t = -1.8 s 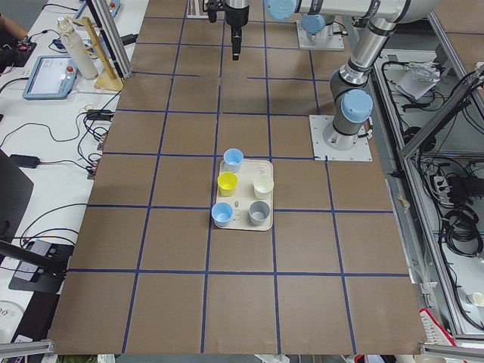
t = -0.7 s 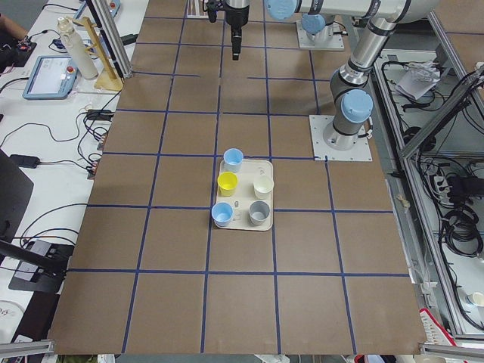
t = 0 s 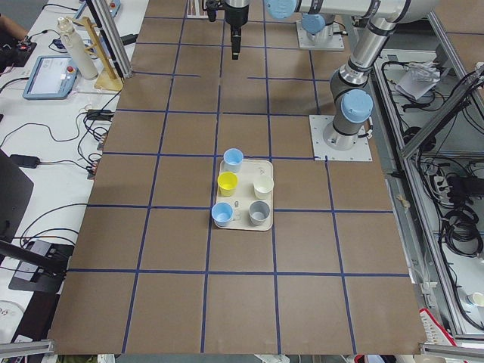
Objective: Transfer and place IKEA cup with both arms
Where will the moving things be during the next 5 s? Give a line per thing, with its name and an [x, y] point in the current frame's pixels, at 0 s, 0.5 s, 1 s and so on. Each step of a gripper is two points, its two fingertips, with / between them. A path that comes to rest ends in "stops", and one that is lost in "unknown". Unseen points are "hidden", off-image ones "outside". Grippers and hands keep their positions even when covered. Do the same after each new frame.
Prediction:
robot's left gripper: [235, 59]/[234, 44] [235, 59]/[234, 44] [236, 60]/[236, 44] [238, 60]/[238, 44] [240, 62]/[240, 41] [240, 60]/[238, 35] [233, 46]/[228, 22] [231, 37]/[225, 15] [228, 37]/[222, 15] [227, 33]/[221, 11] [227, 29]/[221, 8]
robot's right gripper: outside outside outside outside outside outside outside/[228, 2] outside/[227, 9] outside/[228, 11] outside/[230, 13] outside/[230, 14]

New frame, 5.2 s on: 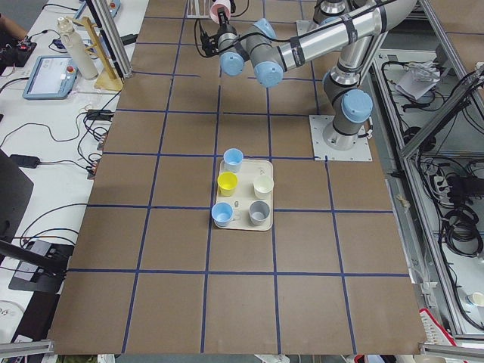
pink plastic cup: [220, 10] [221, 10] [222, 10] [224, 11] [229, 21] [241, 58] [251, 96] [255, 135] [257, 144] [258, 153] [259, 161]
robot's left gripper: [226, 27]/[222, 10] [226, 26]/[222, 12] [225, 19]/[224, 18] [225, 18]/[225, 17] [231, 27]/[230, 27] [245, 63]/[245, 63] [249, 103]/[249, 103] [253, 141]/[253, 140] [258, 158]/[258, 158] [259, 164]/[259, 164] [257, 168]/[257, 168]
robot's right gripper: outside/[230, 14] outside/[230, 14] outside/[230, 14] outside/[230, 14] outside/[223, 6] outside/[224, 4] outside outside outside stops

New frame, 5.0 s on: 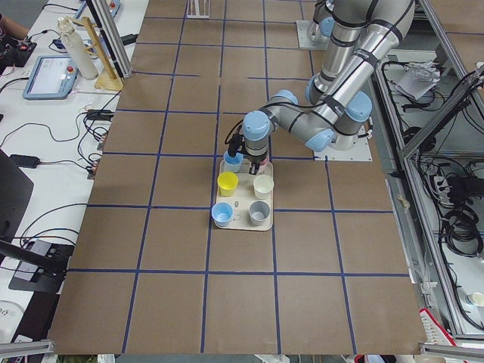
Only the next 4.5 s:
robot's left gripper: [257, 168]/[257, 168] [258, 168]/[258, 168] [260, 169]/[260, 168] [260, 172]/[262, 166] [258, 167]/[261, 155] [241, 133]/[244, 120] [232, 75]/[233, 59] [236, 52]/[236, 37] [235, 55]/[234, 40] [233, 54]/[233, 39]

